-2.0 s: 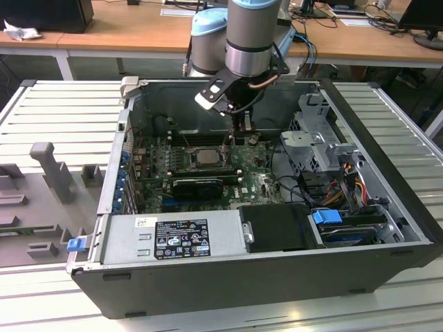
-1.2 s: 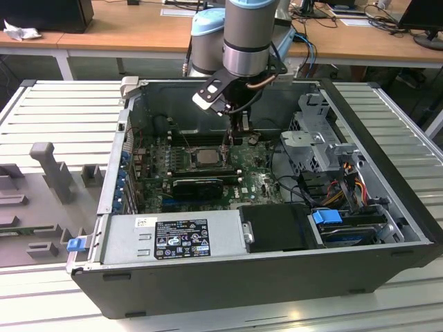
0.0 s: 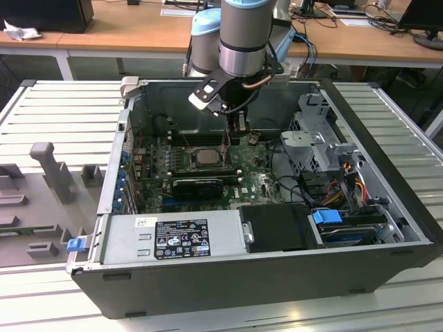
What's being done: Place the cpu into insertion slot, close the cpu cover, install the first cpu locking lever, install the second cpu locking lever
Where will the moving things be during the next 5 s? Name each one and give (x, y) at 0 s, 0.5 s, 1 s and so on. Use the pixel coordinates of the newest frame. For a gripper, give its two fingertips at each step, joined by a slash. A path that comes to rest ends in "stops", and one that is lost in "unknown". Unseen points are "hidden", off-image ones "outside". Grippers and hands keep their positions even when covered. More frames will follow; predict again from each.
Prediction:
metal CPU socket cover: (224, 146) (219, 147) (214, 150) (209, 156) stops
gripper: (234, 145)/(233, 145) (232, 145)/(232, 145) (231, 145)/(231, 145) (229, 145)/(229, 145) (224, 147)/(224, 147) (217, 149)/(217, 149) (214, 151)/(214, 151) (210, 151)/(210, 151) (207, 151)/(207, 151) stops

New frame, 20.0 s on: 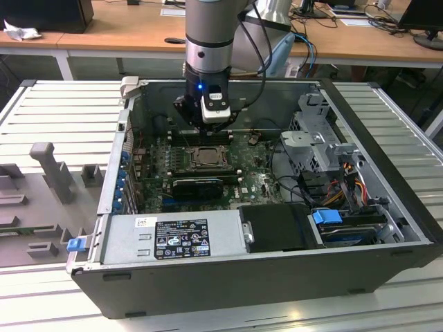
gripper: (204, 143)/(204, 142) (204, 143)/(204, 142) (204, 143)/(203, 143) (199, 143)/(199, 143) (197, 143)/(197, 143) (197, 143)/(197, 143) (197, 143)/(197, 143) (189, 143)/(189, 143) (184, 143)/(183, 143) (181, 139)/(181, 139) (175, 139)/(175, 139)

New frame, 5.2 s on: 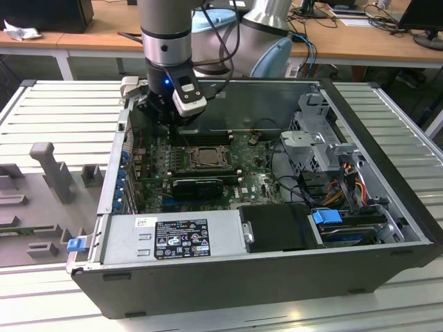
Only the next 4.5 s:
metal CPU locking lever: (183, 136) (183, 136) (184, 136) (185, 136) (190, 135) (199, 137) (204, 140) stops
gripper: (174, 139)/(174, 139) (173, 137)/(173, 137) (172, 133)/(172, 133) (176, 131)/(175, 131) (187, 131)/(187, 131) (198, 131)/(198, 131) (200, 128)/(200, 128) (200, 132)/(200, 132) (205, 135)/(205, 135) (208, 137)/(208, 137)

